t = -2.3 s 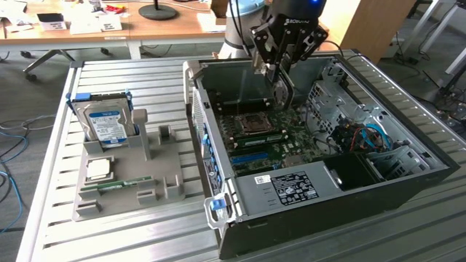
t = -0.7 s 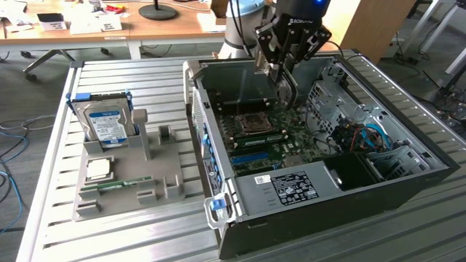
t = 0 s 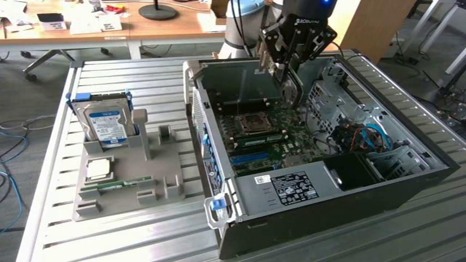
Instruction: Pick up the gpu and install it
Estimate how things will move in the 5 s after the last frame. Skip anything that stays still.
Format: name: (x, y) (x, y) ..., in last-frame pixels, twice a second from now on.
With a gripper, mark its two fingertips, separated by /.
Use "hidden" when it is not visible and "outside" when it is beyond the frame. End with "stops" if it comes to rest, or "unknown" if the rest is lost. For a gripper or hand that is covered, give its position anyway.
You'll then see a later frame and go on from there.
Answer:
green graphics card with black fan: (282, 79) (285, 78) (289, 78) (291, 77) (294, 77) (297, 77) (301, 76) (304, 76) (307, 75) stops
gripper: (289, 78)/(281, 78) (292, 77)/(284, 78) (296, 77)/(288, 78) (299, 77)/(291, 77) (301, 76)/(294, 77) (304, 76)/(296, 77) (307, 76)/(299, 77) (310, 75)/(303, 76) (314, 75)/(307, 76) stops

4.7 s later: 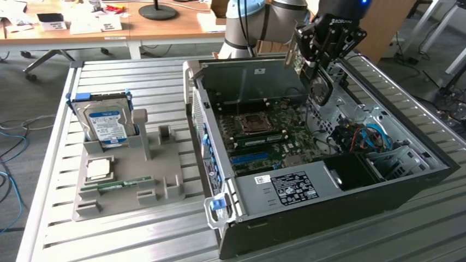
green graphics card with black fan: (311, 75) (311, 75) (312, 75) (315, 74) (318, 74) (321, 74) (323, 73) stops
gripper: (318, 75)/(310, 75) (318, 75)/(310, 75) (319, 75)/(311, 75) (322, 74)/(314, 75) (325, 74)/(317, 75) (328, 74)/(321, 74) (331, 73)/(324, 74) stops

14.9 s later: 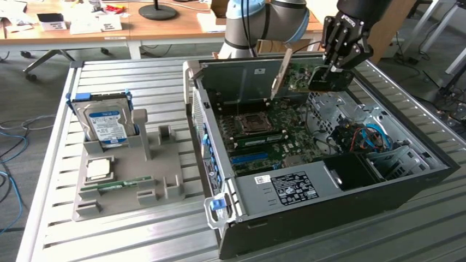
green graphics card with black fan: (315, 77) (315, 77) (315, 78) (315, 79) (315, 80) (315, 81) (313, 82) (311, 84) (310, 85) stops
gripper: (324, 74)/(327, 79) (324, 74)/(327, 79) (324, 74)/(328, 79) (324, 74)/(327, 79) (324, 75)/(328, 81) (323, 76)/(327, 82) (321, 78)/(325, 83) (320, 79)/(324, 85) (318, 81)/(322, 86) (316, 82)/(320, 87) (315, 83)/(319, 88)

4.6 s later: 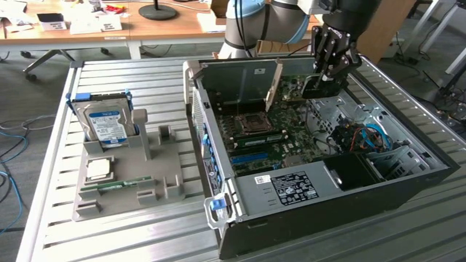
green graphics card with black fan: (308, 87) (307, 87) (307, 88) (306, 89) (306, 89) (305, 90) (305, 91) (304, 92) stops

